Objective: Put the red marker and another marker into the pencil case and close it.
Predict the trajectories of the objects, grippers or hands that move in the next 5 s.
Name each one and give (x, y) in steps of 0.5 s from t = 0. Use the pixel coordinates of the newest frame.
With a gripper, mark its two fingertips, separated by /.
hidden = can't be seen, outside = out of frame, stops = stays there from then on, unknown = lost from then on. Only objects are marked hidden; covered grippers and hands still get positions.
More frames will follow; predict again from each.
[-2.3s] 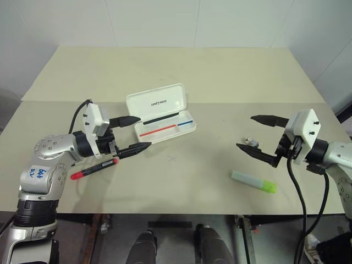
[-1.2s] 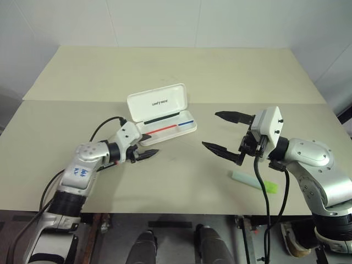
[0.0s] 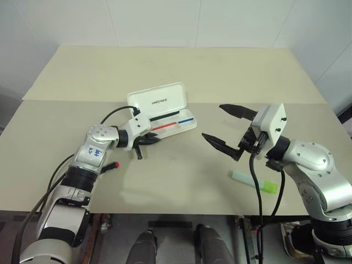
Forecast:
white pencil case: (162, 113) (172, 131) (175, 143) (173, 144) stops
red and black marker: (96, 172) (96, 172) (96, 172) (96, 172) (96, 172) (96, 172) (96, 172) (100, 172) (105, 169) (117, 154) (145, 150)
left gripper: (158, 134)/(161, 140) (161, 154)/(163, 159) (161, 167)/(161, 174) (152, 161)/(152, 178) (130, 151)/(133, 183) (87, 162)/(95, 187) (94, 158)/(101, 180) (103, 166)/(106, 175) (111, 164)/(113, 170) (122, 148)/(125, 156) (149, 145)/(152, 153)
right gripper: (219, 106)/(201, 133) (230, 119)/(214, 146) (238, 125)/(222, 152) (230, 121)/(215, 148) (220, 120)/(207, 146) (219, 116)/(205, 143) (221, 114)/(206, 141) (222, 111)/(206, 138) (222, 109)/(206, 136) (221, 110)/(205, 137) (228, 113)/(210, 140)

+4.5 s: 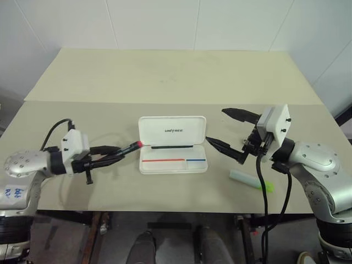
red and black marker: (117, 154) (145, 150) (166, 149) (169, 153) (167, 153) (167, 151) stops
green-capped highlighter: (253, 182) (253, 182) (253, 182) (253, 182) (253, 182) (253, 182) (253, 182) (250, 180) (228, 169) (183, 152) (170, 158)
left gripper: (122, 148)/(125, 156) (149, 145)/(152, 153) (168, 145)/(169, 153) (171, 147)/(173, 159) (174, 144)/(176, 165) (165, 139)/(166, 168) (146, 138)/(148, 168) (144, 137)/(145, 167) (139, 137)/(139, 167) (129, 141)/(129, 170) (127, 141)/(128, 170)
right gripper: (221, 110)/(205, 137) (228, 113)/(210, 140) (232, 117)/(214, 143) (231, 119)/(214, 146) (231, 119)/(213, 145) (241, 135)/(225, 159) (257, 164)/(245, 184) (254, 172)/(246, 188) (232, 165)/(227, 176) (187, 147)/(184, 160) (174, 153)/(172, 166)

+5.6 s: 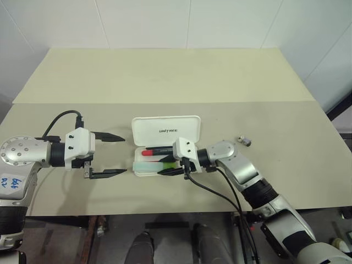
small grey figurine eraser: (249, 142) (249, 142) (249, 142) (249, 142) (249, 142) (246, 141) (244, 135) (207, 150) (194, 160) (191, 162) (191, 162)
left gripper: (125, 140)/(127, 170) (128, 140)/(130, 170) (130, 139)/(132, 169) (139, 141)/(142, 170) (148, 138)/(151, 167) (151, 137)/(153, 166) stops
right gripper: (158, 161)/(157, 173) (159, 159)/(159, 171) (165, 153)/(165, 168) (213, 136)/(207, 159) (249, 134)/(237, 151) (249, 135)/(240, 145) (245, 132)/(240, 138) (207, 147)/(204, 154) (195, 157)/(193, 164) (192, 158)/(190, 165) (192, 159)/(190, 166)

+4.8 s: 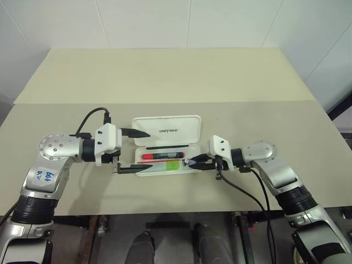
white pencil case: (172, 145) (172, 145) (172, 145) (172, 145) (172, 145) (172, 146) (172, 148) (173, 151) (173, 157) stops
left gripper: (151, 136)/(153, 166) (151, 136)/(153, 166) (149, 136)/(151, 165) (141, 137)/(144, 158) (133, 141)/(133, 144) (135, 134)/(136, 136) (137, 126)/(139, 128) (141, 123)/(143, 125) (154, 146)/(155, 149) (163, 161)/(163, 163) (167, 157)/(167, 159)
right gripper: (190, 159)/(188, 166) (193, 153)/(191, 166) (200, 138)/(198, 164) (231, 123)/(222, 148) (235, 119)/(224, 145) (234, 119)/(222, 145) (232, 119)/(221, 144) (231, 118)/(219, 144) (231, 118)/(218, 143) (230, 119)/(216, 143) (229, 119)/(214, 143)

